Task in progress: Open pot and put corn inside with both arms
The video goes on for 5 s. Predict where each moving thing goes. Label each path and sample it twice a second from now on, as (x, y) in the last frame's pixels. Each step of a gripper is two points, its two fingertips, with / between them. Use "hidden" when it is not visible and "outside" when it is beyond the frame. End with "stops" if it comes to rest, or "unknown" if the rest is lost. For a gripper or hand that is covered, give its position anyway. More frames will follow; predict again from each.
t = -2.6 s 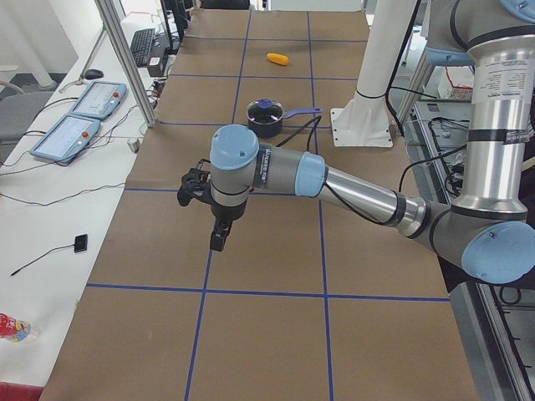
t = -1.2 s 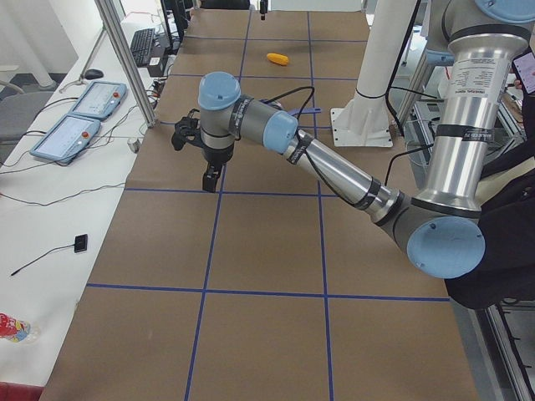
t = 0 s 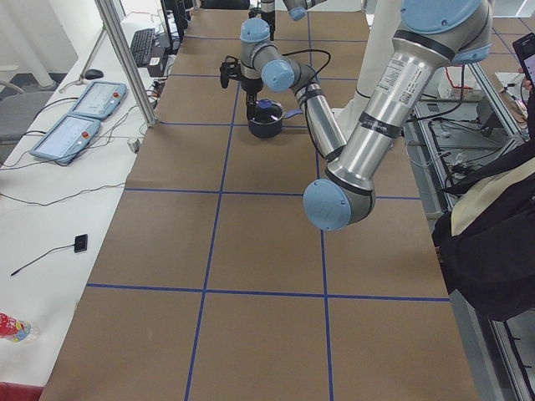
robot's left gripper: (250, 119)/(251, 100) (257, 105)/(257, 87) (258, 95)/(258, 79) (256, 93)/(255, 78) (257, 95)/(256, 81) (258, 97)/(258, 84) (260, 100)/(259, 87) (259, 103)/(259, 90) (264, 108)/(264, 96) (267, 112)/(268, 99) (267, 112)/(268, 101)
robot's right gripper: (268, 49)/(273, 42) (270, 51)/(275, 44) (271, 56)/(276, 48) (272, 61)/(276, 53) (274, 62)/(278, 55) (275, 62)/(279, 55) (276, 62)/(278, 57) (276, 61)/(278, 59) (273, 57)/(274, 55) (270, 54)/(272, 52) (270, 53)/(272, 51)

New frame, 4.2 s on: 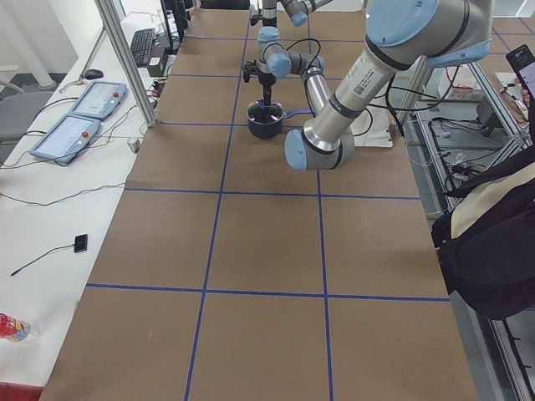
glass pot lid with blue knob: (265, 109) (265, 109) (265, 109) (264, 110) (262, 111) (256, 125) (248, 153) (241, 185) (244, 204) (253, 214) (256, 218)
yellow corn cob: hidden hidden hidden hidden (258, 53) hidden hidden (280, 92) (278, 95) (276, 100) (272, 102)
robot's left gripper: (266, 110)/(267, 98) (267, 112)/(268, 100) (267, 112)/(268, 102) (267, 111)/(268, 103) (265, 108)/(266, 99) (258, 124)/(261, 115) (246, 155)/(251, 145) (238, 189)/(245, 179) (242, 207)/(249, 196) (252, 216)/(258, 204) (257, 221)/(263, 209)
robot's right gripper: (271, 55)/(273, 53) (270, 54)/(272, 52) (270, 53)/(272, 51) (269, 53)/(271, 51) (264, 53)/(266, 51) (254, 58)/(258, 57) (259, 73)/(263, 71) (273, 90)/(276, 88) (279, 100)/(282, 97) (275, 103)/(278, 100) (265, 104)/(269, 101)

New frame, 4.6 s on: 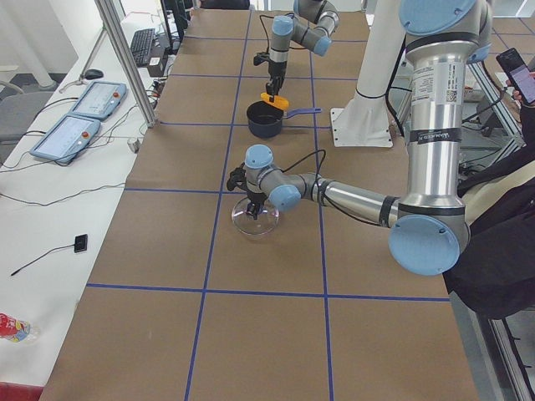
yellow corn cob: (275, 101) (271, 102) (268, 104) (265, 106) (264, 112) (264, 118) stops
robot's left gripper: (254, 218)/(261, 206) (257, 221)/(263, 209) (257, 223)/(263, 211) (257, 224)/(263, 212) (257, 224)/(263, 212) (256, 227)/(262, 215) (255, 228)/(262, 215) (250, 224)/(261, 206) (229, 230)/(242, 209) (211, 248)/(229, 226) (206, 270)/(227, 247)
robot's right gripper: (272, 103)/(276, 100) (264, 105)/(267, 102) (263, 106)/(266, 103) (263, 107)/(267, 104) (264, 109)/(269, 104) (263, 110)/(270, 102) (263, 109)/(270, 102) (252, 98)/(259, 92) (231, 61)/(236, 55) (232, 36)/(234, 29) (244, 19)/(244, 12)

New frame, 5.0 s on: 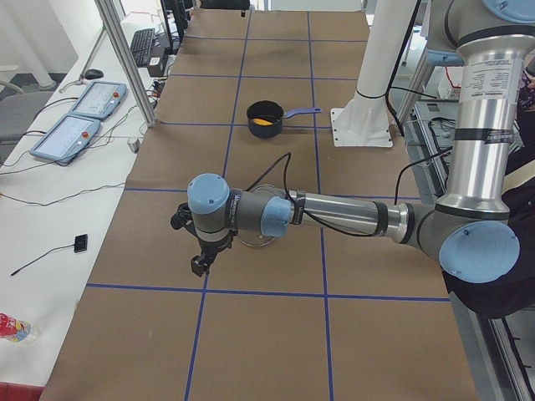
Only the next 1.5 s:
robot's left gripper: (206, 272)/(227, 248) (206, 281)/(227, 257) stops
robot's right gripper: (245, 18)/(245, 11) (258, 11)/(258, 5) (261, 9)/(262, 3) (262, 8)/(263, 3)

